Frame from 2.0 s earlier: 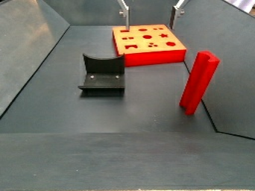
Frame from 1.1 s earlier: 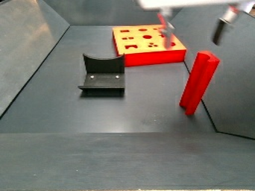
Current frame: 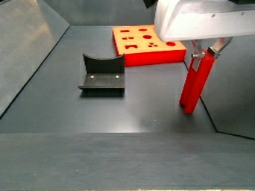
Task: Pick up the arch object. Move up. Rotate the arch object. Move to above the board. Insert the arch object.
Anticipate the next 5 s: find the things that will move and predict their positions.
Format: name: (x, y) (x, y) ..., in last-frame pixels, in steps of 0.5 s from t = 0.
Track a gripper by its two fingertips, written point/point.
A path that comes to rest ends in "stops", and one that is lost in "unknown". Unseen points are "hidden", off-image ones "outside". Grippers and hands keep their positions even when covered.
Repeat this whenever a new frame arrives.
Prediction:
red arch peg: (196, 81) (198, 82) (202, 78) (206, 58) (176, 31) (165, 21) (165, 23) (161, 47) (159, 54) stops
gripper: (192, 69)/(209, 67) (194, 69)/(211, 67) (198, 65)/(215, 63) (200, 41)/(218, 39) (167, 6)/(184, 6) outside (159, 8)/(175, 8) (155, 36)/(170, 36) (154, 42)/(167, 42) (154, 43)/(168, 42) (145, 40)/(176, 40)

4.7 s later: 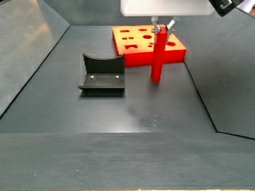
red arch peg: (159, 55) (159, 55) (160, 55) (160, 55) (160, 55) (160, 55) (160, 55) (160, 53) (160, 51) (162, 42) (167, 22)
gripper: (154, 43)/(168, 42) (146, 31)/(178, 31) (148, 17)/(183, 19) (150, 16)/(183, 22) (152, 15)/(181, 23) (157, 14)/(177, 25) (161, 14)/(172, 25) (161, 24)/(168, 37) (160, 42)/(163, 51) (162, 30)/(166, 36) (169, 3)/(174, 7)

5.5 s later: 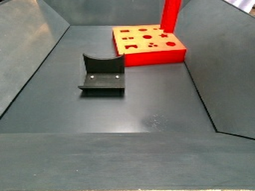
red arch peg: (172, 2) (174, 0) hidden hidden hidden hidden hidden hidden (141, 1) (140, 12) (135, 17)
gripper: outside outside outside outside outside outside outside outside outside (133, 2)/(145, 1) (128, 8)/(140, 7)

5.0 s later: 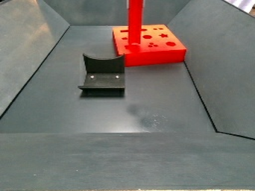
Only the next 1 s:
red arch peg: (135, 17) (132, 22) (133, 22)
gripper: (128, 8)/(140, 7) (125, 12)/(137, 11) (126, 12)/(138, 12)

